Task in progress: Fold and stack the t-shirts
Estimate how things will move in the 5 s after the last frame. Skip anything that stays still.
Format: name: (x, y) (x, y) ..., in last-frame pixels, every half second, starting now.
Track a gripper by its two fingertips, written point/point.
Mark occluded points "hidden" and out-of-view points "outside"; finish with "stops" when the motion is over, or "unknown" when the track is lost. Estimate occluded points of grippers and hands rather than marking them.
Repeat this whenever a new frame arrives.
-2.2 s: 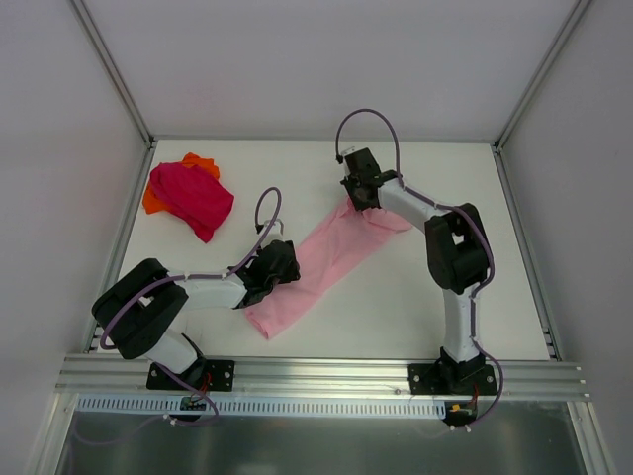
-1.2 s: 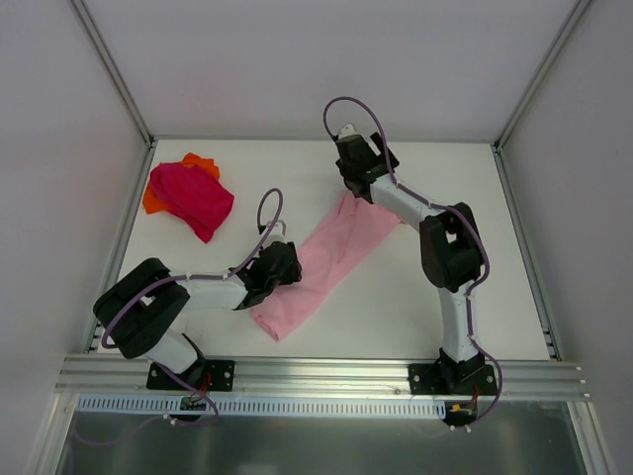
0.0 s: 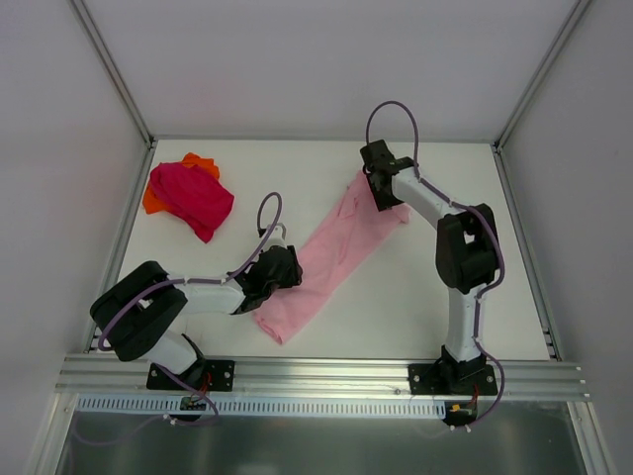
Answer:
pink t-shirt: (331, 256) (331, 256) (332, 257) (334, 258) (331, 260) (332, 262) (336, 271) (341, 274) (348, 273) (350, 271) (345, 269)
left gripper: (301, 270)/(300, 283) (301, 270)/(300, 283) (301, 271)/(300, 284) (303, 277)/(301, 291) (305, 279)/(303, 293) (312, 281)/(310, 295) (320, 289)/(317, 303) (326, 297)/(323, 312) (340, 297)/(336, 312) (350, 295)/(345, 310) (348, 290)/(343, 305)
right gripper: (380, 209)/(400, 202) (378, 208)/(400, 202) (383, 202)/(399, 200) (380, 188)/(394, 185) (374, 205)/(397, 198) (369, 219)/(393, 205) (378, 225)/(401, 177) (366, 219)/(389, 195) (356, 213)/(380, 196) (346, 215)/(376, 200) (343, 208)/(376, 196)

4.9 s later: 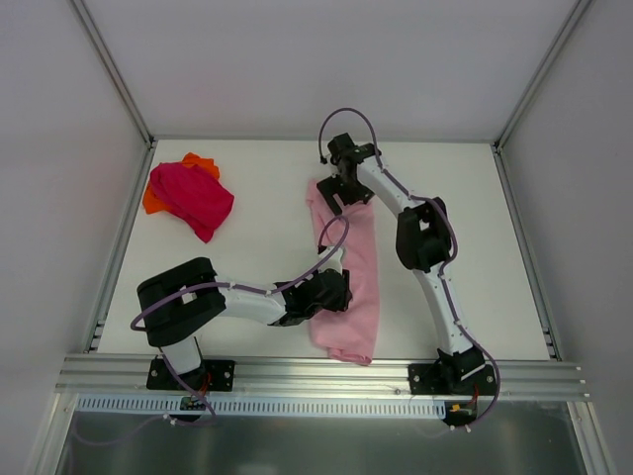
left gripper: (351, 295)/(346, 310) (338, 274)/(333, 291) (344, 282)/(334, 301) (316, 306)/(307, 325) (317, 314)/(306, 332) (315, 324)/(312, 329) (331, 341)/(325, 348) (344, 346)/(331, 364) (352, 353)/(335, 371) (346, 350)/(342, 356) (344, 345)/(339, 351)
right gripper: (337, 213)/(369, 200) (361, 194)/(395, 185) (353, 212)/(401, 181) (373, 231)/(437, 209) (364, 234)/(426, 211) (370, 231)/(434, 210) (365, 232)/(427, 210) (362, 234)/(422, 211) (362, 232)/(424, 209) (368, 231)/(431, 209) (367, 231)/(431, 210)

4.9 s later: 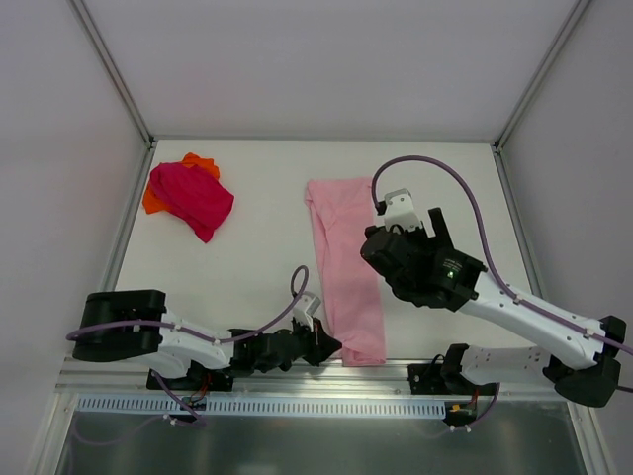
pink t-shirt: (349, 270) (350, 271) (355, 271) (355, 271) (355, 271) (355, 271) (356, 269) (358, 260) (353, 256) stops
left gripper: (341, 343)/(338, 347) (354, 350)/(343, 363) (370, 353)/(353, 368) (349, 313)/(338, 332) (335, 277)/(329, 296) (328, 245)/(328, 260) (326, 219)/(331, 230) (339, 210)/(343, 217) (325, 200)/(329, 208) (328, 252)/(325, 259) (348, 258)/(341, 265)
right gripper: (370, 230)/(434, 209) (360, 235)/(422, 213) (356, 237)/(416, 216) (358, 237)/(418, 216) (356, 241)/(409, 223) (351, 252)/(387, 237) (357, 260)/(389, 249) (399, 261)/(463, 254) (386, 269)/(447, 256) (387, 276)/(447, 265) (365, 299)/(421, 283)

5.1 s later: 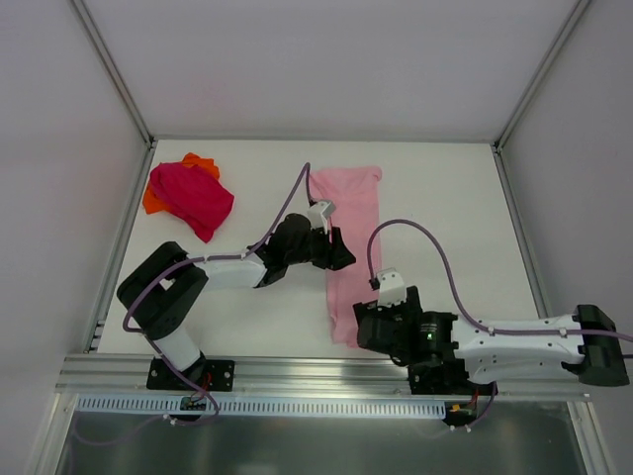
left gripper: (354, 258)/(346, 265) (356, 260)/(350, 267) (357, 267)/(353, 274) (356, 270)/(353, 277) (355, 272)/(352, 279) (354, 272)/(351, 279) (354, 272)/(351, 279) (353, 272)/(350, 279) (347, 275)/(344, 282) stops
right gripper: (358, 306)/(412, 288) (357, 323)/(410, 304) (363, 338)/(414, 316) (374, 343)/(430, 325) (377, 349)/(436, 333) (371, 347)/(430, 323) (338, 361)/(388, 324) (342, 338)/(400, 305) (375, 330)/(429, 304) (350, 309)/(413, 291) (364, 274)/(422, 270)

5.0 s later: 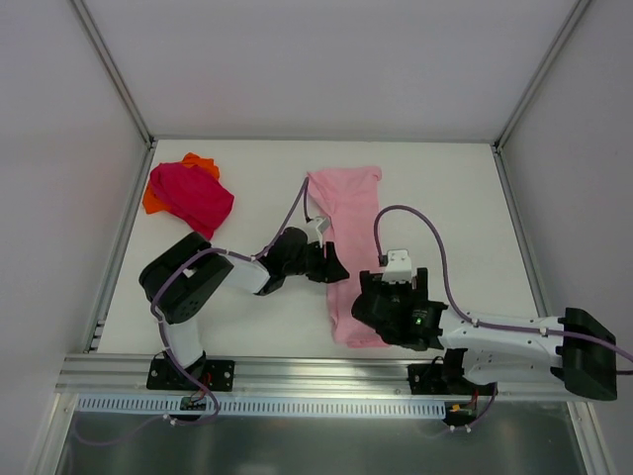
left gripper: (348, 272)/(344, 279) (344, 271)/(341, 277) (342, 270)/(339, 276) (338, 266)/(335, 272) (330, 261)/(326, 268) (321, 297)/(316, 303) (336, 316)/(332, 321) (340, 324)/(336, 329) (341, 327)/(337, 332) (352, 326)/(348, 332) (358, 326)/(356, 330)
right gripper: (364, 273)/(422, 269) (364, 269)/(417, 262) (359, 279)/(410, 267) (349, 289)/(401, 274) (357, 290)/(410, 280) (373, 262)/(427, 263) (372, 254)/(428, 255) stops

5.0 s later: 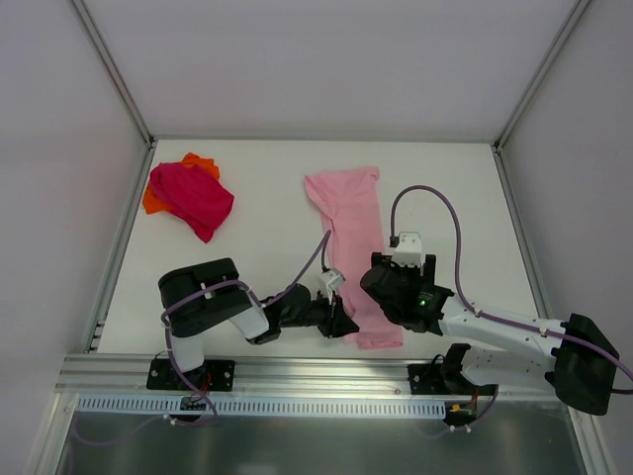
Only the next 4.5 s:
left gripper: (358, 328)/(356, 332) (356, 302)/(354, 306) (354, 292)/(352, 296) (366, 318)/(363, 322) (380, 351)/(360, 360) (384, 339)/(350, 311) (385, 336)/(349, 292) (408, 329)/(383, 310) (407, 338)/(384, 319) (400, 341)/(392, 331)
right gripper: (376, 254)/(431, 256) (377, 256)/(431, 258) (380, 256)/(435, 258) (379, 258)/(433, 259) (380, 255)/(434, 257) (408, 224)/(469, 235) (428, 206)/(497, 216) (423, 210)/(492, 214) (434, 208)/(504, 213) (443, 211)/(515, 217)

